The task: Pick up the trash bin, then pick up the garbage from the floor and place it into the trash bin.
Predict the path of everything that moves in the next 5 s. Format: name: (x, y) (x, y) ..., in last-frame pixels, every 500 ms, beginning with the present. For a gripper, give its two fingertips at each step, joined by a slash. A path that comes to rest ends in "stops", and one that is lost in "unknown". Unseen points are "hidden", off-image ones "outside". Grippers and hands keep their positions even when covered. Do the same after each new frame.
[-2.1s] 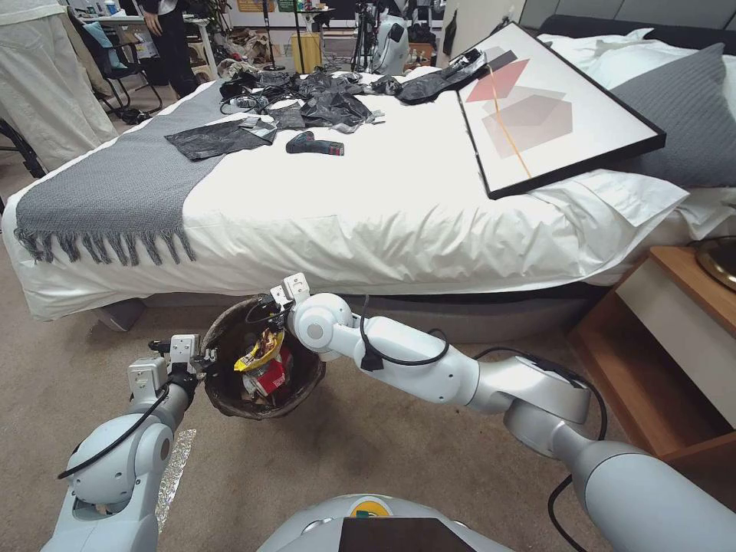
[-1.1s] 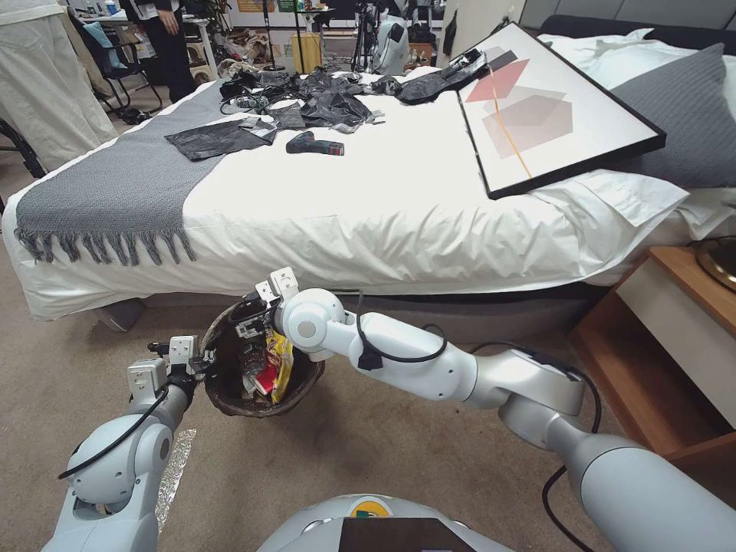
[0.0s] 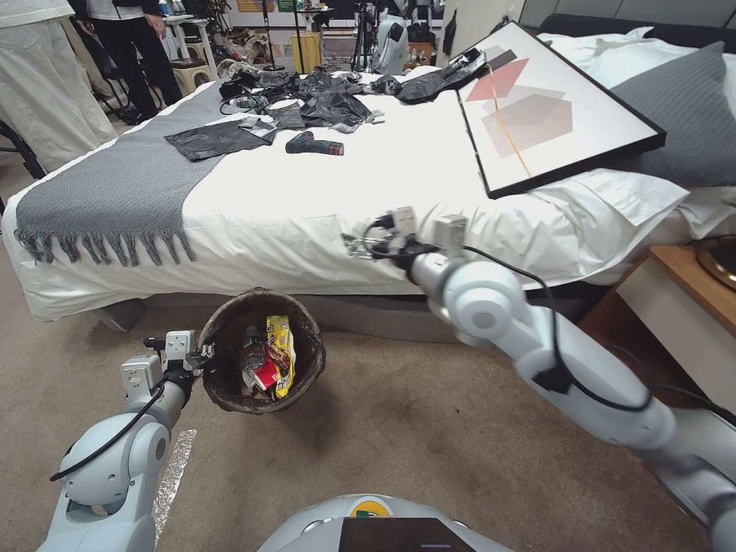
yellow snack wrapper: (281, 355) (285, 355) (287, 360) stops
robot's right gripper: (385, 224)/(342, 231) (514, 220)/(466, 219) (611, 275)/(544, 270) (626, 299)/(555, 291) (613, 306)/(546, 298) (603, 306)/(539, 299) (599, 305)/(536, 299) (591, 305)/(530, 299) stops

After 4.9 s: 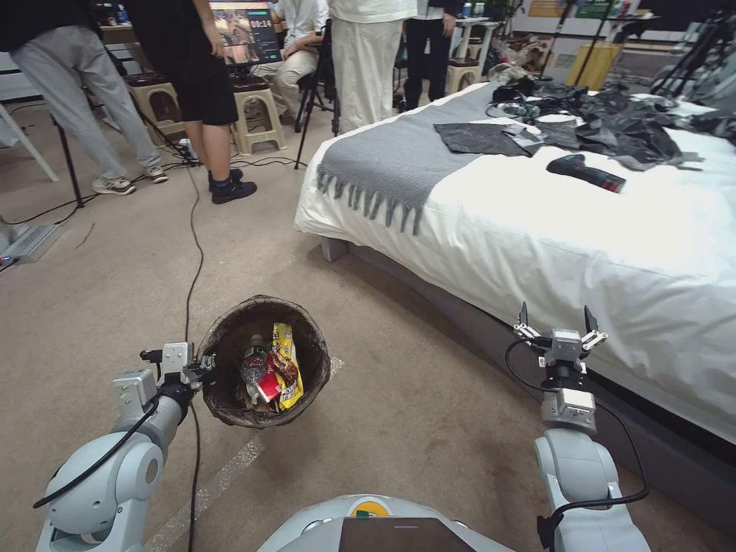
trash bin with dark liner: (265, 362) (264, 361) (263, 361) (262, 360) (262, 360) (262, 360) (263, 360) (265, 360) (273, 351) (278, 352) (289, 356)
yellow snack wrapper: (286, 366) (286, 366) (285, 365) (285, 365) (284, 365) (284, 365) (285, 365) (286, 365) (296, 354) (299, 356) (309, 356)
clear plastic bottle: (253, 367) (253, 366) (253, 365) (253, 365) (253, 365) (253, 365) (254, 365) (255, 365) (268, 354) (272, 355) (276, 357)
red paper cup: (269, 385) (269, 385) (269, 385) (268, 384) (268, 384) (268, 384) (269, 384) (270, 384) (280, 375) (282, 375) (293, 376)
robot's left gripper: (216, 342)/(216, 342) (216, 341)/(216, 341) (216, 340)/(216, 340) (215, 340)/(215, 340) (215, 341)/(215, 341) (215, 340)/(215, 340) (215, 340)/(216, 340) (216, 340)/(217, 340) (231, 329)/(231, 329) (238, 329)/(239, 329) (254, 337)/(254, 337)
robot's right gripper: (587, 307)/(527, 302) (583, 307)/(524, 302) (578, 308)/(519, 304) (576, 308)/(519, 304) (576, 309)/(518, 305) (577, 309)/(519, 305) (576, 309)/(519, 306) (574, 309)/(517, 306) (573, 310)/(516, 307) (557, 307)/(502, 305) (549, 308)/(496, 308)

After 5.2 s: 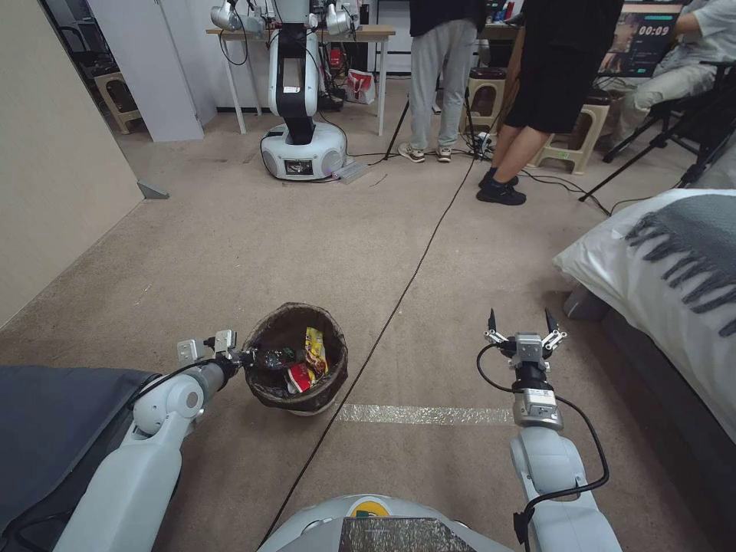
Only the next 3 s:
robot's left gripper: (263, 343)/(263, 343) (265, 351)/(266, 351) (265, 354)/(267, 353) (246, 323)/(269, 320) (210, 285)/(258, 286) (151, 325)/(210, 317) (128, 395)/(190, 380)
robot's right gripper: (546, 309)/(493, 308) (538, 310)/(486, 311) (538, 311)/(486, 312) (537, 310)/(486, 311) (542, 308)/(490, 308) (558, 324)/(504, 318) (545, 349)/(491, 341)

